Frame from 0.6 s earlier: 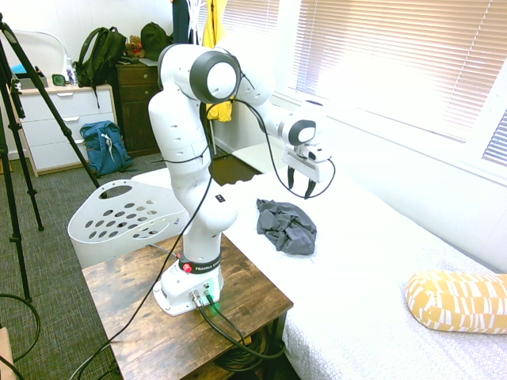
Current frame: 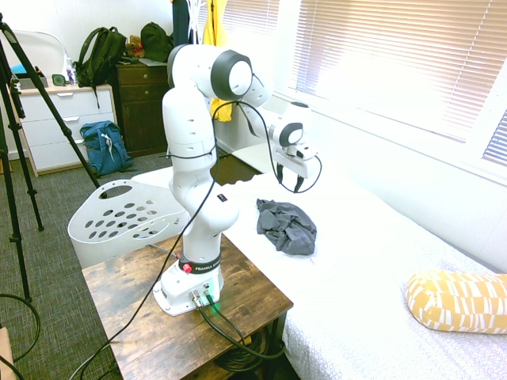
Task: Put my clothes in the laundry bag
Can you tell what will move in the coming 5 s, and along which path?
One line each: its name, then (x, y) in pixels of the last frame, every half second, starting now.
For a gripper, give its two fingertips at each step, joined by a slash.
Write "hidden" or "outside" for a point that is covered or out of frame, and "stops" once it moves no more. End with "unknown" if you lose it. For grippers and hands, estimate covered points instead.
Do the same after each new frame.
dark gray garment: (288, 227) (288, 227) (288, 227) (288, 227) (288, 228) (288, 229) (287, 227) (282, 218) (258, 178) (224, 138) (139, 159)
robot gripper: (280, 184)/(295, 192) (277, 201)/(293, 208) (274, 218)/(290, 224) (271, 234)/(287, 239) (272, 237)/(284, 241) (273, 239)/(282, 242) (276, 233)/(282, 235) (274, 216)/(277, 218) (254, 156)/(257, 157) (220, 99)/(223, 101) (127, 110)/(131, 110)

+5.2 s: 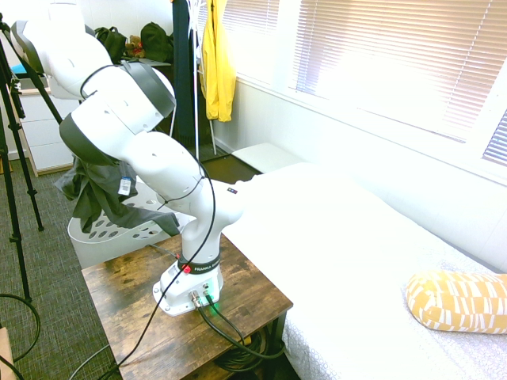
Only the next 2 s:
dark gray garment: (103, 187) (111, 197) hidden hidden hidden
robot gripper: (89, 132)/(92, 131) (94, 150)/(99, 148) (87, 155)/(111, 149) (118, 141)/(143, 139) (268, 161)/(288, 165)

